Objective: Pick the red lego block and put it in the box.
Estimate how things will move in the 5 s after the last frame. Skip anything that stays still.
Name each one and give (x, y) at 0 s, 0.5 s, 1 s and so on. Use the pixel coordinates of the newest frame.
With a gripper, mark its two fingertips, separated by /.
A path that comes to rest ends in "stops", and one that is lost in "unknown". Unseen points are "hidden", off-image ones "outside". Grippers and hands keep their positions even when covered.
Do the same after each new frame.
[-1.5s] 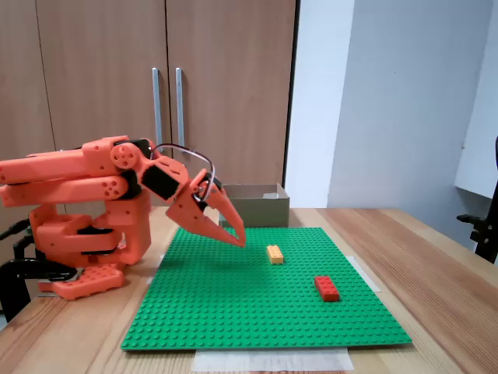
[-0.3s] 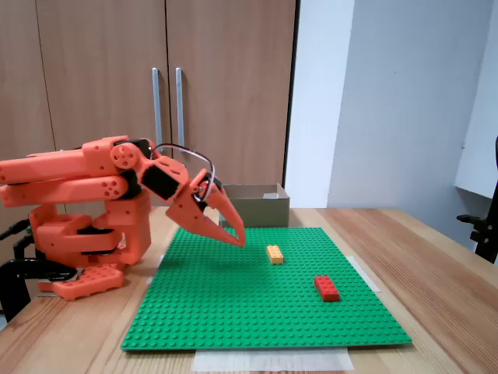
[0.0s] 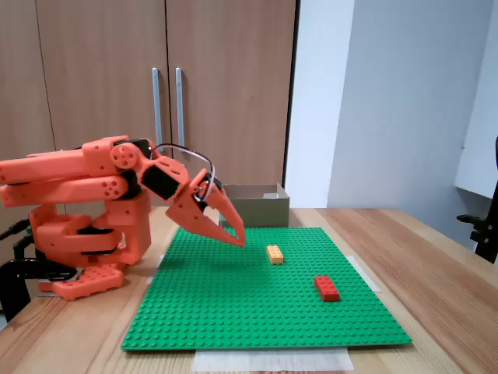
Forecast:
gripper: (240, 255)/(240, 255) (240, 255)/(240, 255) (240, 255)/(240, 255) (240, 255)/(240, 255) (240, 255)/(240, 255) (240, 255)/(240, 255) (240, 255)/(240, 255) (240, 255)/(240, 255) (242, 253)/(244, 251) (233, 224)/(239, 221) (243, 214)/(264, 207)

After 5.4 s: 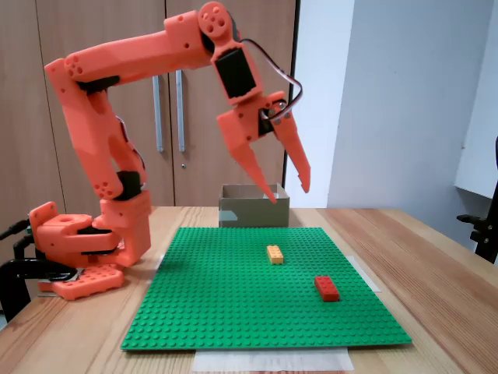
gripper: (281, 203)/(306, 194) (290, 214)/(321, 207) (299, 238)/(339, 229) (308, 240)/(340, 231) (314, 258)/(341, 251) (317, 268)/(341, 262) (321, 282)/(343, 277) (325, 287)/(346, 281) (327, 292)/(346, 286) (314, 289)/(339, 284) (310, 290)/(341, 284)

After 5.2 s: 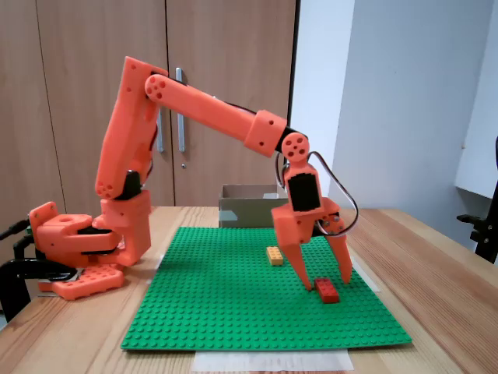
red lego block: (327, 290) (325, 289) (303, 249) (276, 200) (250, 152) (248, 159) (253, 179) hidden hidden hidden hidden
gripper: (309, 292)/(337, 288) (313, 292)/(323, 290) (309, 261)/(319, 258) (280, 173)/(289, 166) (246, 149)/(251, 143) (237, 136)/(241, 132) (247, 173)/(251, 171) (245, 206)/(249, 204) (248, 209)/(251, 206) (246, 210)/(254, 204) (251, 156)/(259, 145)

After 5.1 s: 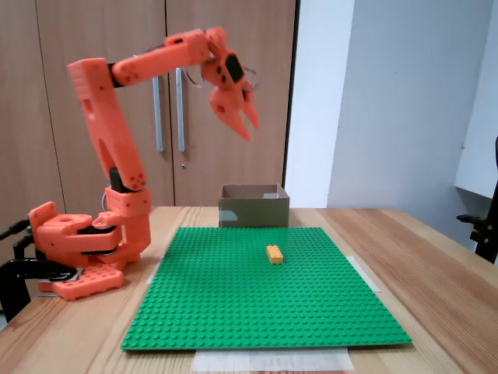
gripper: (249, 140)/(256, 129) (263, 95)/(267, 88) (301, 80)/(301, 80) (300, 80)/(300, 80) (292, 100)/(292, 100) (276, 129)/(276, 129) (265, 157)/(266, 157) (261, 185)/(261, 185) (260, 212)/(260, 212) (259, 233)/(259, 233) (248, 247)/(248, 247)

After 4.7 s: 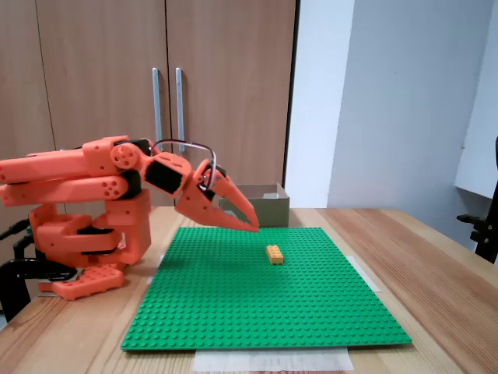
gripper: (256, 240)/(256, 240) (243, 252)/(243, 252) stops

